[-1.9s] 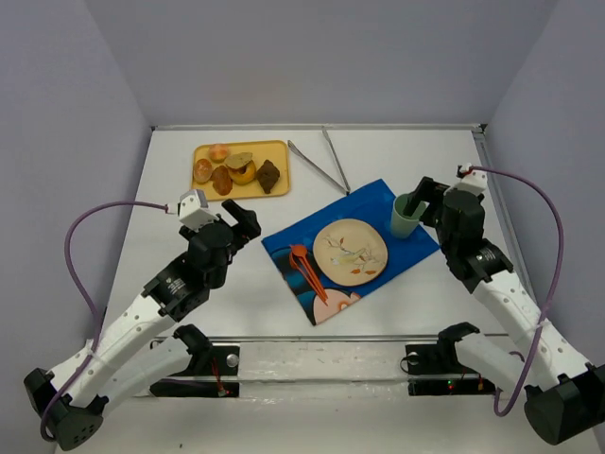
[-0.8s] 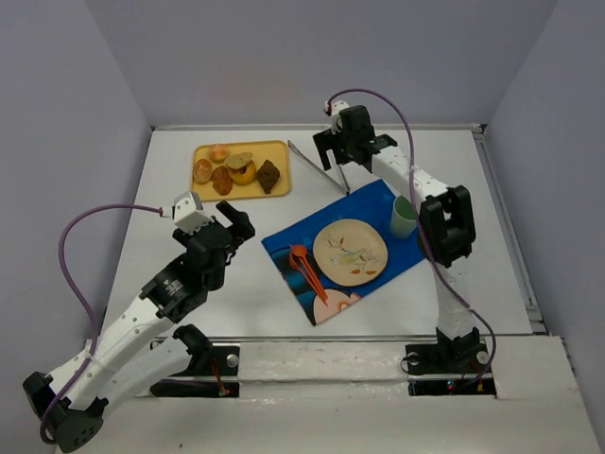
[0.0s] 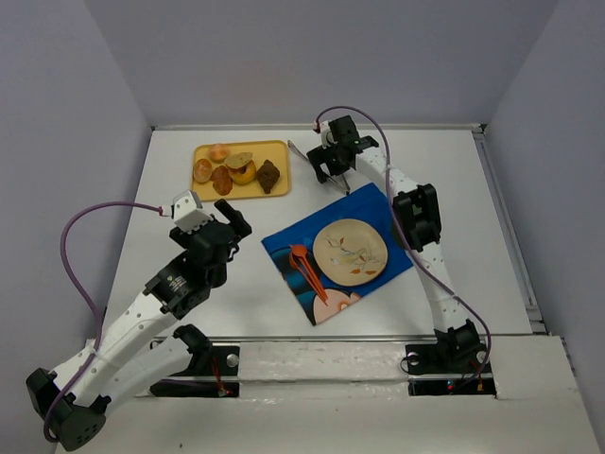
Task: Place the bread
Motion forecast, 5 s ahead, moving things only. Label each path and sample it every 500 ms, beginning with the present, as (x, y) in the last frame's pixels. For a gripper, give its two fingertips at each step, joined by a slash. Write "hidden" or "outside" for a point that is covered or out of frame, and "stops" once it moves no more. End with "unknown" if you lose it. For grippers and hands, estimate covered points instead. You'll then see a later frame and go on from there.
metal tongs: (324, 162) (331, 161) (326, 144) (306, 150) (286, 175) (282, 178) (285, 186) (292, 185) (332, 215) (364, 257) (371, 255)
dark brown croissant: (268, 176) (268, 176) (268, 176) (268, 176) (268, 176) (268, 176) (268, 176) (273, 173) (314, 201) (344, 246) (349, 255)
robot's left gripper: (209, 229)/(238, 212) (206, 231)/(236, 213) (206, 234)/(235, 216) (206, 235)/(234, 217) (206, 236)/(234, 218) (208, 236)/(235, 217) (208, 237)/(235, 218) (209, 236)/(236, 218) (213, 237)/(241, 219) (219, 237)/(246, 221) (219, 237)/(247, 221)
robot's right gripper: (320, 179)/(342, 168) (330, 173)/(338, 170) (326, 143)/(333, 141) (302, 172)/(313, 168) (288, 183)/(305, 179) (285, 187)/(302, 182) (284, 196)/(300, 191) (284, 197)/(295, 193) (336, 208)/(349, 205) (368, 275)/(382, 273) (372, 266)/(387, 264)

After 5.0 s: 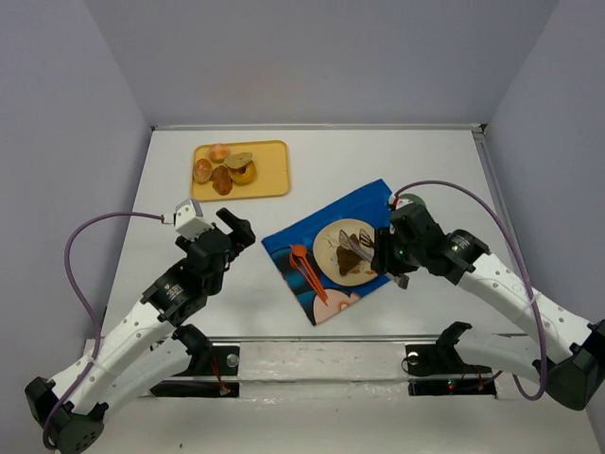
metal tongs: (372, 255) (352, 217) (294, 176) (255, 172) (246, 172) (251, 171) (289, 167) (336, 217) (351, 259) (351, 252) (342, 208)
tan bread slice: (238, 160) (238, 160) (238, 160) (238, 160) (238, 160) (239, 158) (278, 147) (325, 198) (334, 241) (329, 246) (329, 247)
robot's right gripper: (372, 266)/(387, 264) (356, 232)/(372, 229) (286, 180)/(300, 178) (250, 176)/(261, 166) (256, 182)/(264, 171) (262, 178)/(265, 174) (286, 164)/(291, 160) (348, 239)/(354, 236) (351, 268)/(358, 265) (351, 273)/(368, 266) (337, 225)/(354, 221)

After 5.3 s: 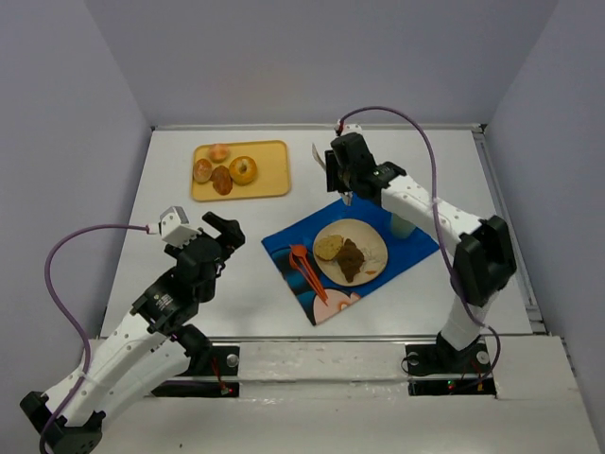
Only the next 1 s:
metal tongs: (335, 171) (316, 164) (314, 165)
robot's right gripper: (330, 181)/(345, 179) (308, 174)/(331, 171) (316, 147)/(345, 146)

